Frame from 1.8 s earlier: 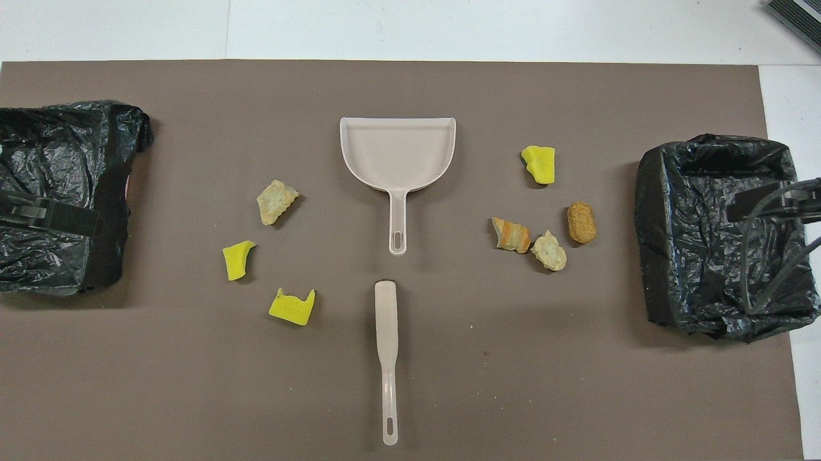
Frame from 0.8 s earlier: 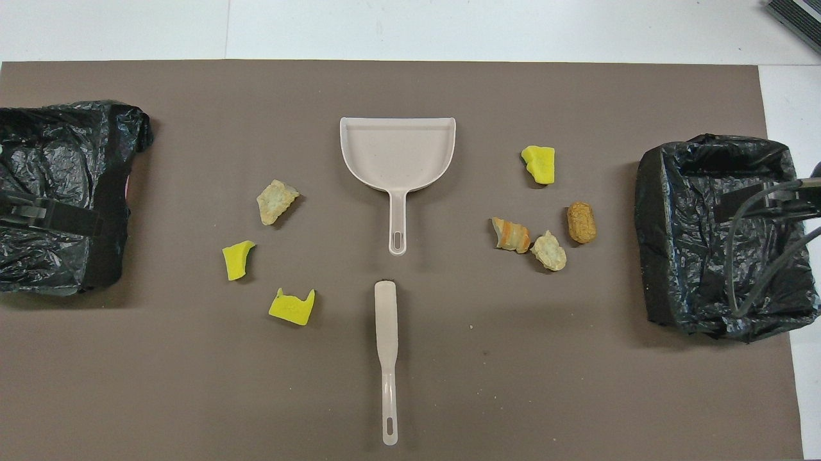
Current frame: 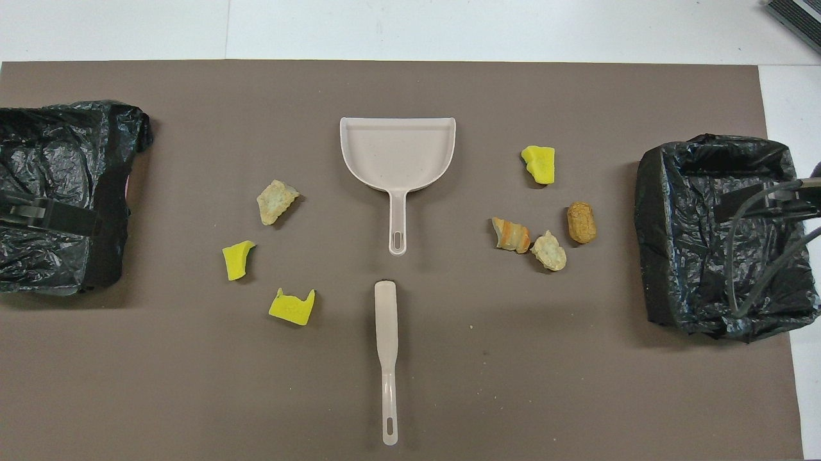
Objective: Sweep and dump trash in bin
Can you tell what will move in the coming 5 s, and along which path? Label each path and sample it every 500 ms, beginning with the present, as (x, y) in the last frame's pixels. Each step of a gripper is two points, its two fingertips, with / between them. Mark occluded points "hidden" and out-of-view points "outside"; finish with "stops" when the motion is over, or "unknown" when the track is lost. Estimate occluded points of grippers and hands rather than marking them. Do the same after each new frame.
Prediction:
robot's left gripper: (92, 226)/(16, 214) (95, 226)/(20, 214) (123, 230)/(49, 215) (215, 277)/(144, 259) (313, 317)/(248, 305) (362, 352)/(304, 341) (404, 374)/(353, 365) (407, 384)/(359, 374) (404, 385)/(364, 376) (400, 391)/(373, 385) (391, 390)/(377, 387)
robot's right gripper: (790, 212)/(721, 213) (790, 212)/(721, 213) (790, 212)/(721, 213) (790, 212)/(721, 213) (790, 212)/(721, 213) (791, 212)/(721, 213) (778, 212)/(709, 215) (701, 208)/(637, 213) (605, 201)/(549, 203) (539, 194)/(487, 192) (496, 196)/(447, 193)

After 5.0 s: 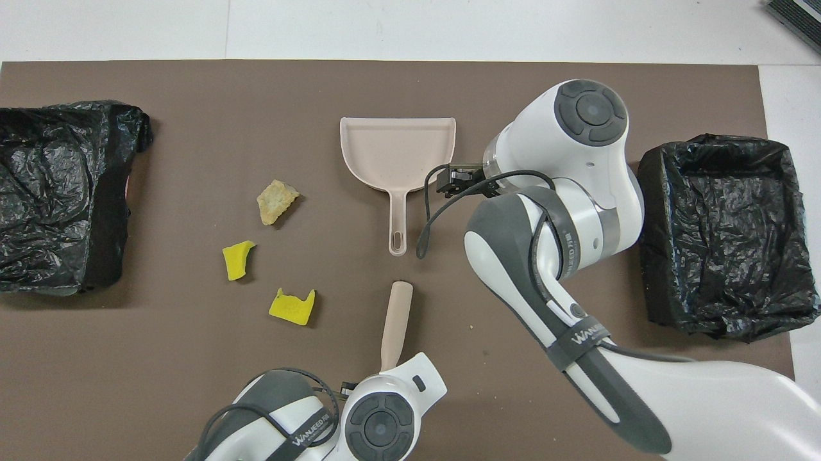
beige dustpan: (398, 169) (398, 169) (398, 169) (398, 169) (398, 169) (402, 168) (406, 185) (415, 223) (428, 246) (432, 255) (421, 272)
beige hand brush: (389, 364) (350, 329) (278, 289) (199, 255) (164, 247) (164, 256) (174, 267) (206, 286) (247, 300) (261, 301) (253, 326)
small yellow sponge piece: (237, 259) (237, 259) hidden (237, 259) (237, 259) (237, 259) (237, 259) (255, 270) (288, 284) (300, 284) (298, 283)
notched yellow sponge piece: (293, 307) (293, 307) (293, 307) (293, 307) (293, 307) (293, 307) (293, 307) (293, 307) (301, 312) (312, 315) (312, 315)
robot's left gripper: (391, 390)/(377, 388) (357, 360)/(343, 357) (279, 315)/(264, 312) (196, 282)/(181, 279) (154, 276)/(139, 273) (161, 285)/(146, 281) (170, 296)/(155, 292) (194, 311)/(181, 306) (241, 327)/(229, 321) (255, 329)/(242, 324) (253, 350)/(237, 351)
robot's right gripper: (499, 196)/(449, 192) (452, 209)/(404, 206) (429, 214)/(382, 215) (426, 215)/(384, 218) (420, 217)/(389, 219) (414, 217)/(399, 218) (436, 229)/(421, 235) (480, 258)/(469, 271) (497, 263)/(490, 279) (501, 252)/(499, 268) (507, 259)/(508, 275)

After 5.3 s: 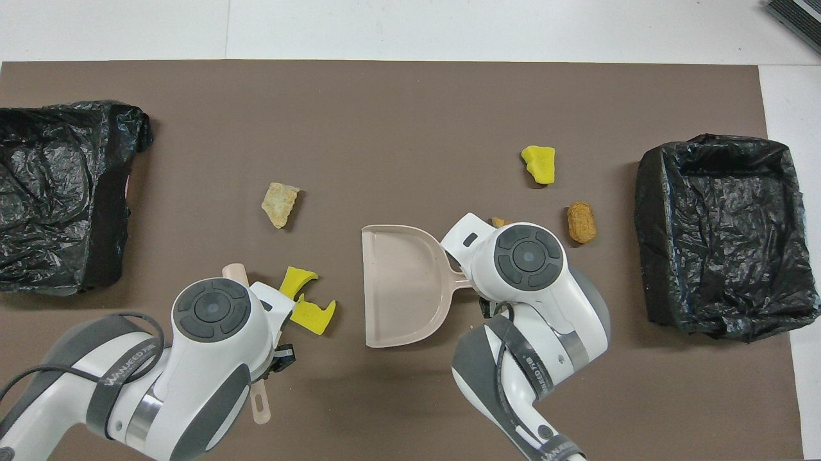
beige hand brush: (248, 343) (312, 344) (360, 329) (346, 309) (273, 243) (218, 205) (217, 213) (253, 253) (310, 296) (337, 309) (353, 311)
small yellow sponge piece: (296, 282) (324, 270) (378, 257) (383, 254) (384, 253) (384, 251) (385, 248) (385, 246) (387, 244) (395, 241) (406, 238)
notched yellow sponge piece: (313, 315) (346, 314) (391, 320) (392, 319) (392, 319) (389, 317) (384, 314) (380, 312) (381, 311) (387, 311) (396, 310)
tan bread chunk: (280, 204) (280, 204) (280, 204) (280, 204) (280, 204) (280, 204) (280, 204) (308, 232) (360, 269) (388, 278) (407, 278)
robot's left gripper: (263, 368)/(248, 372) (330, 371)/(316, 374) (375, 355)/(361, 357) (360, 335)/(346, 337) (282, 269)/(267, 269) (210, 229)/(196, 226) (210, 241)/(198, 236) (235, 277)/(224, 270) (300, 328)/(289, 321) (345, 347)/(333, 340) (347, 343)/(334, 336)
robot's right gripper: (482, 270)/(483, 285) (482, 271)/(482, 287) (481, 271)/(482, 287) (481, 272)/(482, 288) (481, 272)/(482, 288) (481, 272)/(481, 288) (479, 278)/(477, 294) (478, 279)/(477, 295) (474, 282)/(471, 298) stops

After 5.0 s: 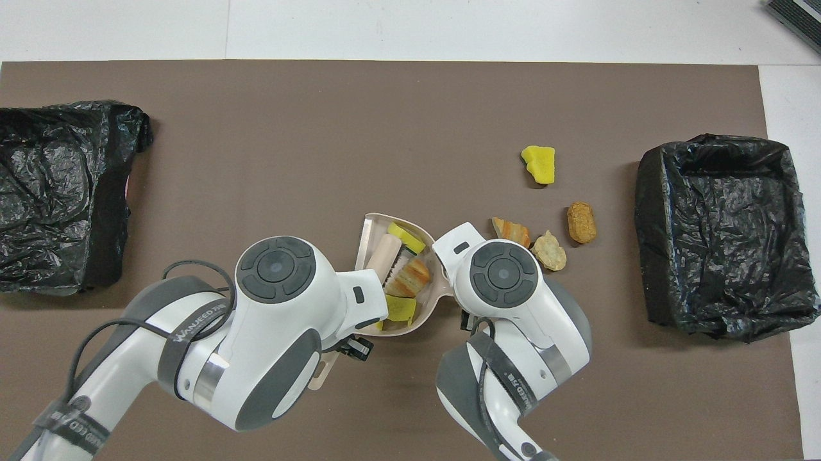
beige dustpan: (405, 278) (408, 278) (462, 275) (556, 273) (662, 271) (763, 259) (812, 222) (809, 211) (808, 211) (805, 214) (782, 213)
beige hand brush: (354, 311) (324, 335) (325, 368) (351, 394) (378, 413) (384, 415) stops
small yellow sponge piece: (407, 238) (409, 238) (461, 234) (541, 228) (633, 223) (737, 210) (799, 176) (785, 169) (749, 184) (726, 201) (726, 207)
notched yellow sponge piece: (396, 310) (399, 310) (462, 310) (559, 308) (665, 306) (769, 294) (814, 262) (793, 253) (765, 256) (744, 260) (734, 260)
tan bread chunk: (409, 278) (413, 278) (473, 274) (562, 269) (661, 264) (764, 252) (817, 223) (792, 214) (735, 213) (697, 215) (698, 215)
robot's left gripper: (346, 343)/(333, 336) (320, 367)/(306, 361) (319, 402)/(303, 400) (367, 432)/(352, 432) (388, 445)/(374, 445) (394, 448)/(380, 448) (398, 444)/(376, 445) (408, 394)/(357, 399) (354, 310)/(299, 310) (275, 268)/(212, 262) (145, 246)/(69, 235)
robot's right gripper: (473, 283)/(470, 298) (475, 283)/(473, 298) (539, 268)/(538, 285) (628, 244)/(632, 261) (745, 234)/(753, 252) outside outside outside outside outside outside

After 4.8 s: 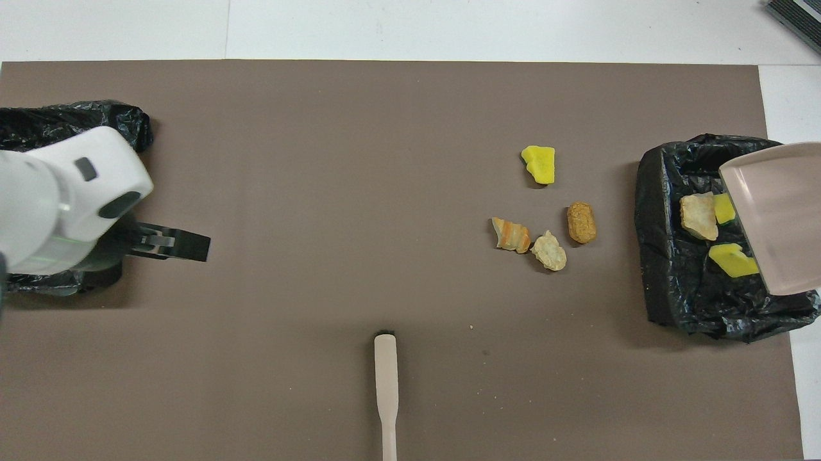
beige dustpan: (798, 215) (752, 208) (670, 182) (593, 161) (508, 147) (431, 177) (401, 193) stops
robot's left gripper: (200, 250)/(131, 241) (113, 237)/(33, 223) (101, 221)/(25, 212) (101, 221)/(24, 212) (101, 221)/(24, 212) (102, 225)/(25, 215) (104, 226)/(27, 217) (106, 227)/(29, 217) (162, 216)/(91, 200) (291, 218)/(231, 203) (372, 222)/(318, 211)
robot's right gripper: outside outside (773, 197)/(767, 216) (670, 214)/(656, 226) (545, 206)/(529, 213) (441, 234)/(425, 236) (417, 253)/(395, 253) (438, 263)/(390, 262) (444, 322)/(394, 322) (427, 394)/(377, 393) (424, 458)/(373, 460)

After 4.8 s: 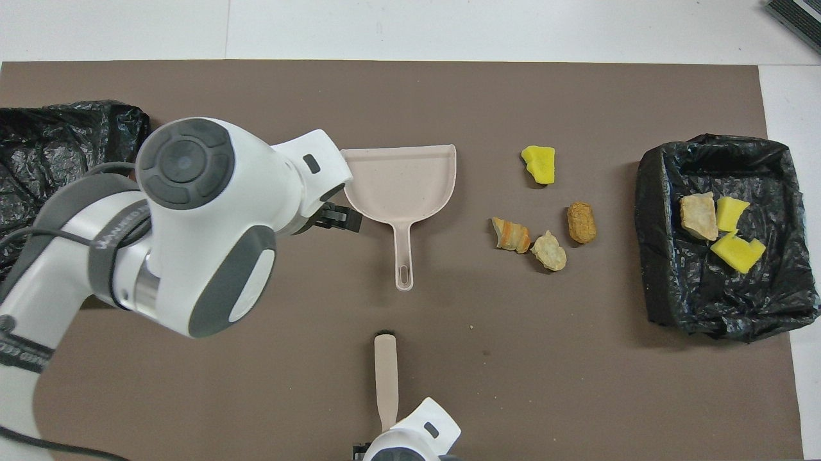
beige dustpan: (399, 197) (399, 197) (399, 197) (400, 194) (394, 183) (391, 187) (399, 212) (406, 229) (410, 242) stops
beige hand brush: (387, 414) (387, 414) (389, 412) (411, 397) (456, 370) (509, 328) (555, 278) (595, 247) (594, 242) (559, 237) (579, 232)
brown nugget: (581, 223) (581, 223) (581, 223) (581, 223) (581, 223) (581, 223) hidden (585, 223) (581, 224) hidden (554, 230)
robot's left gripper: (342, 218)/(286, 205) (404, 225)/(353, 220) (426, 243)/(379, 240) (412, 246)/(391, 244) (393, 236)/(377, 233) (351, 234)/(338, 223) (348, 250)/(339, 236) (351, 265)/(343, 250) (357, 281)/(349, 266) stops
robot's right gripper: (428, 443)/(378, 444) (422, 458)/(374, 460) (405, 453)/(388, 454) (409, 430)/(396, 429) (456, 419)/(442, 415) (515, 366)/(500, 363) (559, 311)/(544, 309) (614, 276)/(600, 276) (608, 273)/(594, 273) (546, 282)/(532, 284) (597, 257)/(582, 260)

